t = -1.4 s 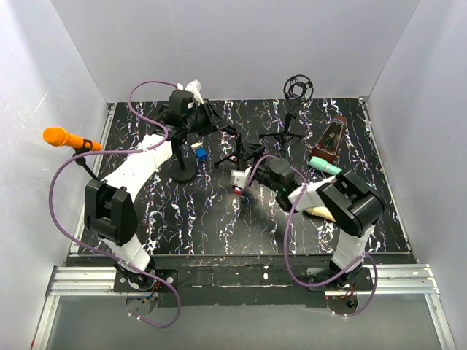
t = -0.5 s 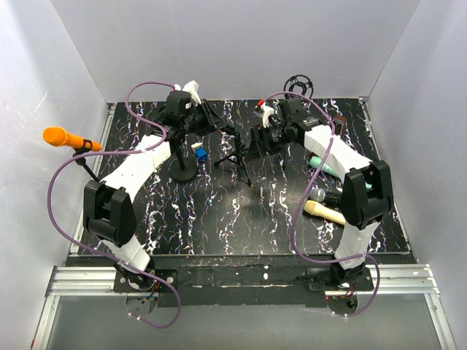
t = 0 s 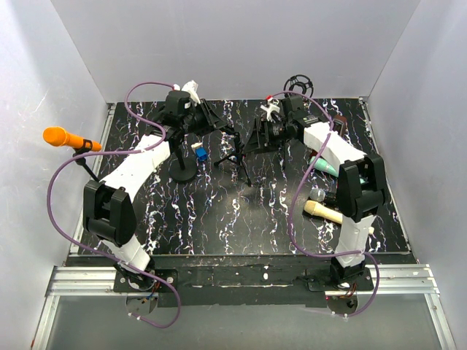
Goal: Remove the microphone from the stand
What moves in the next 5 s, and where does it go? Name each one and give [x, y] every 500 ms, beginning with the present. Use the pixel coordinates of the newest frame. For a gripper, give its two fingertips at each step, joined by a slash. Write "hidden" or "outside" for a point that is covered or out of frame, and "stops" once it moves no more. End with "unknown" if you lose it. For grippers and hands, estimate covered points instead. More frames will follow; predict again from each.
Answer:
small black tripod stand: [236, 154] [236, 154] [236, 154] [236, 154] [236, 154] [236, 154] [236, 154] [236, 154] [236, 154] [238, 142] [242, 131]
robot's left gripper: [220, 125]/[224, 124] [220, 125]/[223, 123] [218, 123]/[221, 122] [219, 124]/[222, 122] [219, 124]/[222, 123] [220, 125]/[223, 123] [215, 127]/[233, 122] [203, 97]/[223, 98] [196, 94]/[217, 97] [195, 96]/[216, 98] [196, 98]/[217, 102]
robot's right gripper: [243, 151]/[253, 152] [241, 147]/[251, 149] [241, 153]/[254, 153] [246, 162]/[257, 157] [238, 142]/[249, 137] [245, 164]/[256, 158] [251, 164]/[261, 155] [237, 131]/[247, 120] [237, 138]/[240, 134] [238, 128]/[240, 126] [244, 115]/[251, 109]

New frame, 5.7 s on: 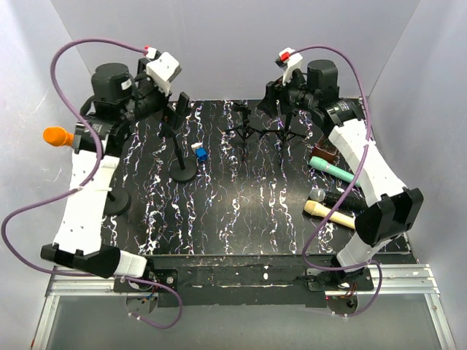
black round-base stand with wide clip: [179, 152] [180, 151] [180, 151] [189, 156] [214, 179] [216, 173] [217, 173] [217, 177] [221, 173] [225, 170] [226, 166]
robot's left gripper: [167, 86]/[192, 107] [148, 109]/[173, 122] [168, 112]/[183, 114] [189, 121]/[191, 122] [202, 131]/[203, 132] [211, 138]/[212, 139] [212, 138]/[212, 140] [205, 126]/[212, 141] [203, 161]/[211, 175] [224, 172]/[230, 184] [233, 175]/[236, 179]
robot's right gripper: [258, 105]/[271, 96] [251, 124]/[261, 117] [258, 134]/[266, 126] [255, 133]/[263, 127] [234, 145]/[238, 135] [219, 162]/[221, 153] [216, 164]/[216, 157] [214, 159]/[214, 157] [225, 150]/[225, 148] [227, 147]/[228, 146] [228, 146]/[229, 145]

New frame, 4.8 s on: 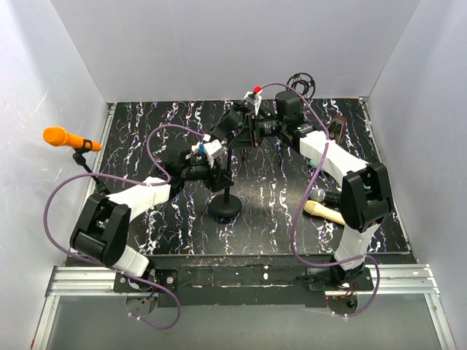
black round-base stand with wide clip: [226, 168] [225, 163] [224, 160] [222, 160] [219, 160] [219, 162] [225, 165] [228, 165] [228, 166] [228, 165] [228, 161]
robot's left gripper: [228, 173]/[234, 183] [229, 170]/[234, 175] [219, 167]/[232, 179] [228, 176]/[231, 179] [217, 167]/[224, 171] [217, 172]/[224, 179] [224, 179]/[226, 182] [226, 173]/[231, 177] [229, 166]/[240, 176] [232, 170]/[236, 174] [223, 159]/[239, 170]
robot's right gripper: [227, 147]/[228, 146] [228, 142]/[231, 142] [229, 138]/[232, 138] [222, 143]/[223, 143] [228, 140]/[230, 141] [229, 142]/[231, 142] [229, 146]/[231, 146] [241, 144]/[244, 145] [236, 145]/[239, 146] [237, 146]/[239, 146] [239, 141]/[242, 142]

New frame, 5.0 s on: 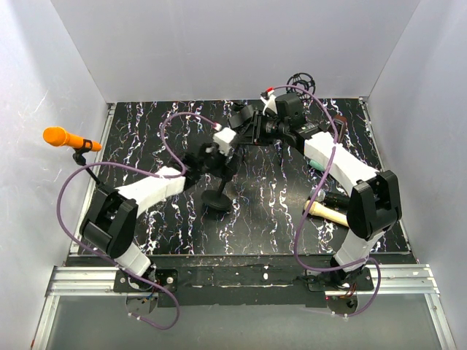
black round-base stand with wide clip: [228, 161] [227, 160] [227, 160] [226, 161] [231, 163] [232, 164] [233, 165] [234, 165] [234, 165] [235, 168] [235, 176]
robot's left gripper: [220, 160]/[237, 170] [230, 175]/[233, 178] [234, 164]/[239, 167] [233, 171]/[237, 173] [238, 175]/[241, 178] [240, 174]/[244, 176] [240, 175]/[244, 178] [242, 177]/[246, 180] [241, 176]/[244, 179] [227, 158]/[245, 172] [219, 121]/[234, 146]
robot's right gripper: [238, 142]/[241, 142] [235, 144]/[236, 144] [244, 139]/[244, 139] [250, 144]/[257, 143] [239, 145]/[245, 145] [236, 145]/[236, 145] [239, 146]/[245, 144] [242, 137]/[250, 135] [238, 136]/[242, 134] [240, 130]/[245, 128] [233, 154]/[236, 147]

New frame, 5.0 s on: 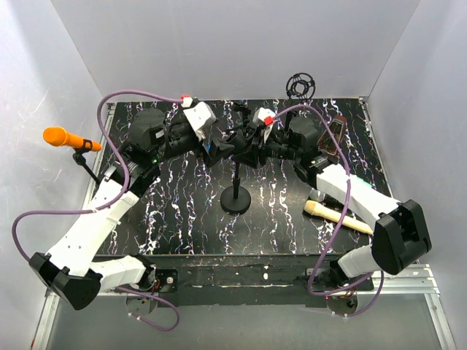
orange microphone: [70, 139] [70, 139] [70, 139] [70, 139] [70, 139] [70, 139] [73, 138] [82, 134] [90, 130] [117, 129] [163, 134]
black round-base stand with ring clip: [103, 180] [103, 180] [103, 180] [103, 180] [103, 180] [103, 180] [104, 180] [108, 180] [112, 181] [132, 181] [167, 184]
black round-base stand with wide clip: [235, 176] [236, 183] [234, 187] [231, 169] [227, 152] stops
robot's left gripper: [219, 120]/[234, 145] [223, 142]/[237, 162] [208, 144]/[223, 164] [177, 129]/[197, 146] [162, 128]/[184, 147] [106, 139]/[136, 155] [69, 172]/[97, 170] [87, 175]/[104, 171] [91, 164]/[94, 163] [129, 155]/[132, 155] [186, 164]/[188, 165]
robot's right gripper: [233, 155]/[235, 148] [232, 167]/[235, 159] [231, 175]/[233, 168] [226, 159]/[229, 152] [221, 139]/[226, 132] [225, 131]/[236, 118] [229, 134]/[240, 122] [231, 135]/[242, 123] [235, 142]/[247, 129] [236, 152]/[244, 134] [224, 153]/[226, 132]

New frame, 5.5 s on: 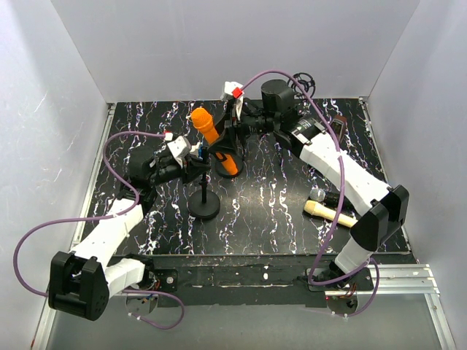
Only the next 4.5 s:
orange microphone: [213, 140] [233, 111] [253, 81] [302, 157] [333, 176] [334, 183] stops
robot's left gripper: [209, 163]/[210, 165] [206, 164]/[207, 166] [201, 161]/[204, 165] [196, 166]/[205, 175] [191, 164]/[203, 179] [188, 156]/[203, 175] [172, 164]/[188, 186] [172, 184]/[188, 197] [159, 180]/[178, 192] [164, 183]/[179, 198]
robot's right gripper: [207, 148]/[209, 133] [205, 139]/[207, 132] [246, 86]/[250, 76] [299, 162]/[301, 154] [326, 178]/[327, 170] [325, 189]/[328, 173] [303, 169]/[308, 151] [237, 156]/[236, 135] [198, 157]/[197, 136] [190, 156]/[191, 146]

